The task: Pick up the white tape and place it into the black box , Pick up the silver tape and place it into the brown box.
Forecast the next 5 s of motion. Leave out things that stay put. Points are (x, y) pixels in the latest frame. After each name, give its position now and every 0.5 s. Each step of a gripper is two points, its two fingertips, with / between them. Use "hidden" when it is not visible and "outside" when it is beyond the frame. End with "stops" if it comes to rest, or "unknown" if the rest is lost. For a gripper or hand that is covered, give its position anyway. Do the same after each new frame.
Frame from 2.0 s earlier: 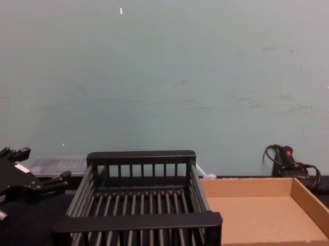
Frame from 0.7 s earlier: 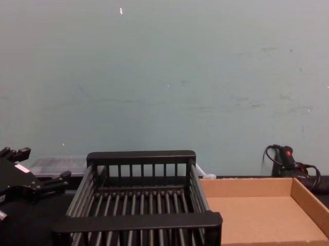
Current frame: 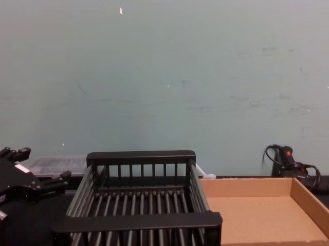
white tape roll: hidden hidden hidden (328, 242) (327, 229) (306, 205) (265, 179) (227, 172) (193, 166) (182, 186) (176, 212)
right gripper: outside outside outside outside outside (303, 180)/(306, 177) (276, 165)/(279, 161) (237, 157)/(240, 153) (204, 150)/(207, 147) (193, 149)/(200, 144) (187, 149)/(198, 141)

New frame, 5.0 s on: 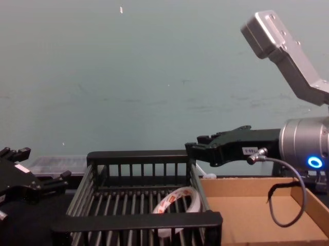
right gripper: (187, 149)/(198, 141) (179, 153)/(206, 138) (176, 155)/(209, 136) (187, 155)/(221, 135) (225, 182)/(259, 160) (244, 236)/(275, 214) (242, 245)/(267, 245) outside outside outside outside

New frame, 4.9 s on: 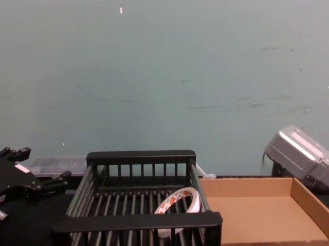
silver tape roll: hidden hidden hidden hidden hidden (270, 227) (279, 202) (279, 190) (277, 187) (276, 200) (276, 215)
right gripper: outside outside outside outside outside (270, 211)/(279, 204) (281, 188)/(288, 183) (282, 178)/(287, 173) (280, 176)/(286, 171) (275, 177)/(288, 170) (268, 180)/(292, 169)

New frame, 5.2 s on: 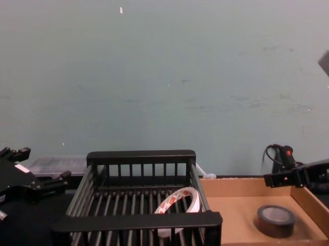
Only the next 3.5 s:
right gripper: (266, 180)/(293, 169) (280, 187)/(295, 176) (295, 193)/(298, 183) (307, 198)/(300, 188) (307, 199)/(301, 190) stops

